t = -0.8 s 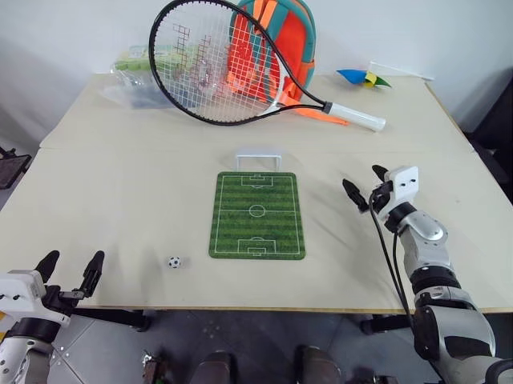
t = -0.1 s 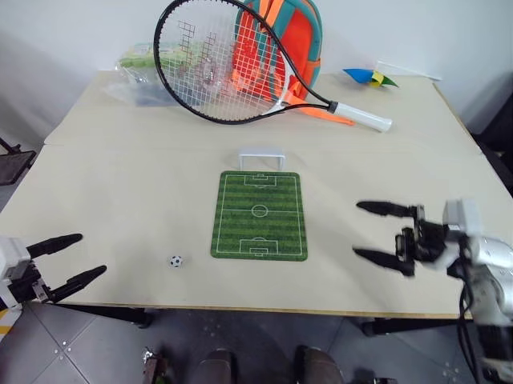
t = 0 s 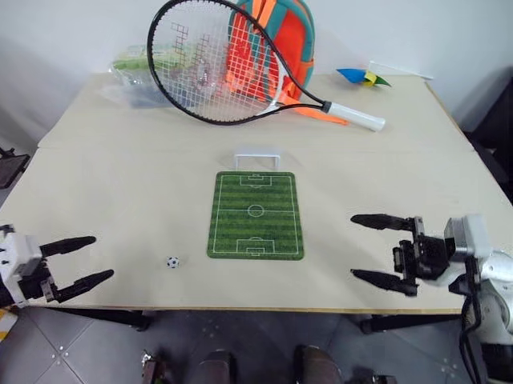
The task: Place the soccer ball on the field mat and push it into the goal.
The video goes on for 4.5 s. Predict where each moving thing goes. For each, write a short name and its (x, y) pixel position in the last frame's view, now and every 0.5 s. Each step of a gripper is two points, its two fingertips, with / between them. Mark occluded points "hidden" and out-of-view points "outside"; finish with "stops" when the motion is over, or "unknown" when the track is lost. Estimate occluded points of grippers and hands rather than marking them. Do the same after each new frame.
small black and white soccer ball: (175, 262) (175, 262) (175, 259) (223, 245) (256, 239) (259, 241) (258, 241) (262, 239) (262, 233) (262, 228)
left gripper: (95, 238)/(114, 272) (152, 241)/(160, 276) (175, 247)/(180, 266) (232, 239)/(235, 252) (265, 233)/(267, 247) (267, 229)/(269, 249) (222, 244)/(224, 264) (207, 266)/(208, 273) (239, 249)/(240, 255) (272, 233)/(273, 237)
right gripper: (350, 218)/(350, 270) (351, 227)/(348, 280) (351, 229)/(345, 279) (378, 243)/(371, 290) (395, 251)/(384, 298) (385, 248)/(374, 293) (377, 242)/(365, 286) (370, 239)/(358, 284) (366, 233)/(352, 278) (362, 228)/(347, 272)

